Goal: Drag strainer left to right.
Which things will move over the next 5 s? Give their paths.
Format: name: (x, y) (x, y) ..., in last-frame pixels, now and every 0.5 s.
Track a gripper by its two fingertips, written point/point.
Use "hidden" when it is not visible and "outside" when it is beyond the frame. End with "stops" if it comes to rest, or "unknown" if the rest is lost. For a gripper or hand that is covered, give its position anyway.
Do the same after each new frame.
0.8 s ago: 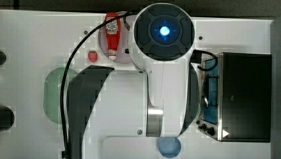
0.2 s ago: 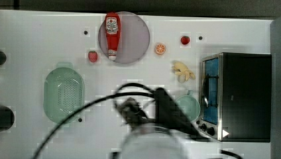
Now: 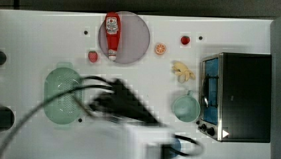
green oval strainer: (64, 95) (64, 95) (64, 95) (64, 95) (64, 95) (65, 96) (74, 96) (90, 95) (107, 95) (126, 95) (145, 95)
gripper: (135, 129)/(110, 102) (60, 118)/(42, 98) (49, 119)/(41, 99) (58, 113)/(56, 94) (74, 113)/(74, 95) (79, 108)/(79, 91) (86, 106)/(88, 88) (103, 105)/(105, 87) (122, 103)/(123, 86) (141, 102)/(142, 85) (156, 102)/(157, 85)

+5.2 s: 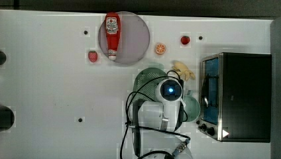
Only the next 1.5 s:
gripper: (162, 104)/(164, 87) (159, 107)/(154, 90) (157, 100)/(143, 79) (166, 122)/(146, 94)

